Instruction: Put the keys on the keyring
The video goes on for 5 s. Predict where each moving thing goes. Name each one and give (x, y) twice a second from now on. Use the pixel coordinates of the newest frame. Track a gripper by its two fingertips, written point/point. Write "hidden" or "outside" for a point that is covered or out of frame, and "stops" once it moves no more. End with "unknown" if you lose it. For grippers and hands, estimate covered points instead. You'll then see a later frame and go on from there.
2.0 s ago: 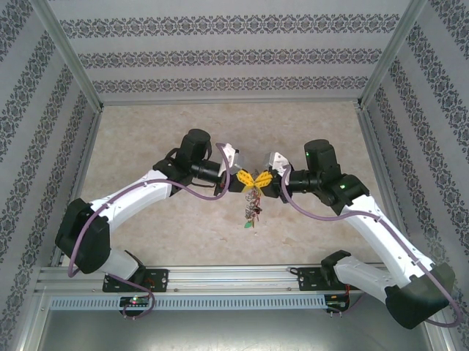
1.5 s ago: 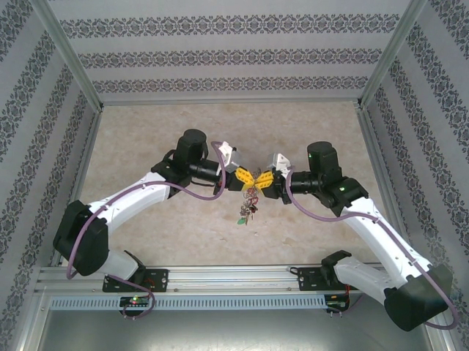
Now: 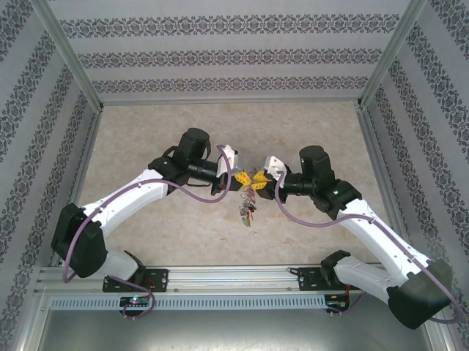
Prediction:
metal keyring disc with tagged keys: (248, 196) (248, 195) (246, 195) (242, 189) (244, 185) (246, 184) (247, 183) (246, 183) (240, 183) (233, 183) (225, 189)
robot's left gripper: (250, 183)/(250, 184) (249, 183)/(249, 184) (247, 184)/(247, 185) (243, 182)/(243, 183) (247, 177)/(247, 178) (249, 175)/(249, 175) (250, 174)/(250, 175) (250, 174)/(250, 174) (244, 158)/(252, 171) (218, 139)/(236, 157) (215, 139)/(233, 155)
robot's right gripper: (252, 186)/(254, 180) (254, 183)/(255, 181) (261, 180)/(265, 174) (256, 189)/(265, 183) (245, 197)/(256, 192) (238, 196)/(253, 189) (242, 188)/(252, 184) (245, 188)/(250, 185) (243, 185)/(246, 184) (241, 176)/(242, 177) (232, 185)/(237, 189)

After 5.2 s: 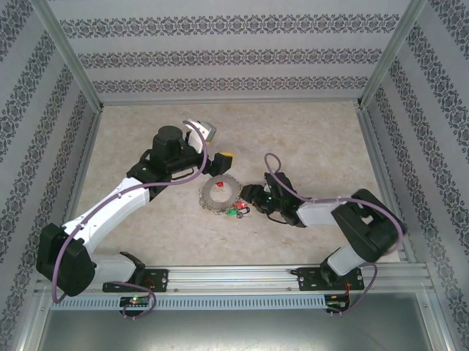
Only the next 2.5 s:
robot's left gripper: (213, 139)/(233, 155) (193, 153)/(216, 161) (143, 157)/(170, 157) (138, 169)/(164, 171) (146, 165)/(171, 169) (141, 164)/(166, 165)
robot's right gripper: (241, 193)/(248, 199) (274, 182)/(286, 186) (312, 158)/(339, 161) (303, 162)/(326, 161) stops

